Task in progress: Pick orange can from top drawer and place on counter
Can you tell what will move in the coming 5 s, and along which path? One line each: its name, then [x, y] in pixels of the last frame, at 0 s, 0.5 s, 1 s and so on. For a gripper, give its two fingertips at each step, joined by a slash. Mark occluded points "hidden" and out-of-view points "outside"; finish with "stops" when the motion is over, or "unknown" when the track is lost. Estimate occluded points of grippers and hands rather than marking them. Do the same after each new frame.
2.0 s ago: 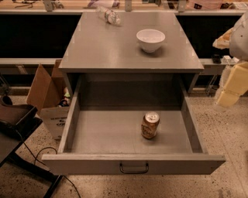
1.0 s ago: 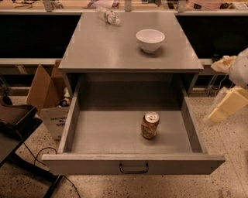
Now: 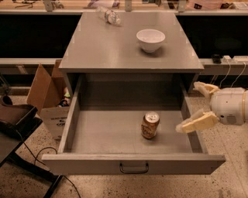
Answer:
orange can: [150, 125] [150, 125] [150, 125] [150, 125] [149, 123] [149, 121] [148, 120] [147, 116] [140, 96] [129, 69] [122, 46]
robot gripper: [177, 129]/[195, 84] [176, 128]/[194, 83] [163, 132]/[181, 88] [149, 135]/[165, 95] [144, 131]/[156, 99] [140, 128]/[147, 103] [139, 126]/[144, 107] [139, 121]/[143, 103] [131, 100]/[136, 83] [119, 72]/[125, 54] [112, 49]/[119, 31]

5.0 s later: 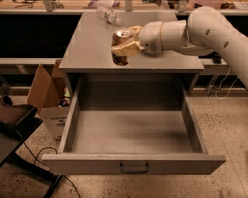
orange can: [122, 46] [120, 46] [112, 41] [103, 34] [95, 27] [95, 32] [95, 37] stops
robot gripper: [112, 49]/[119, 31] [109, 49]/[117, 31] [102, 43]/[111, 26] [94, 35]/[103, 19] [87, 28]/[95, 14] [87, 33]/[95, 20] [87, 38]/[94, 26] [87, 38]/[94, 26] [87, 39]/[95, 24] [87, 41]/[97, 14] [96, 37]/[105, 6]

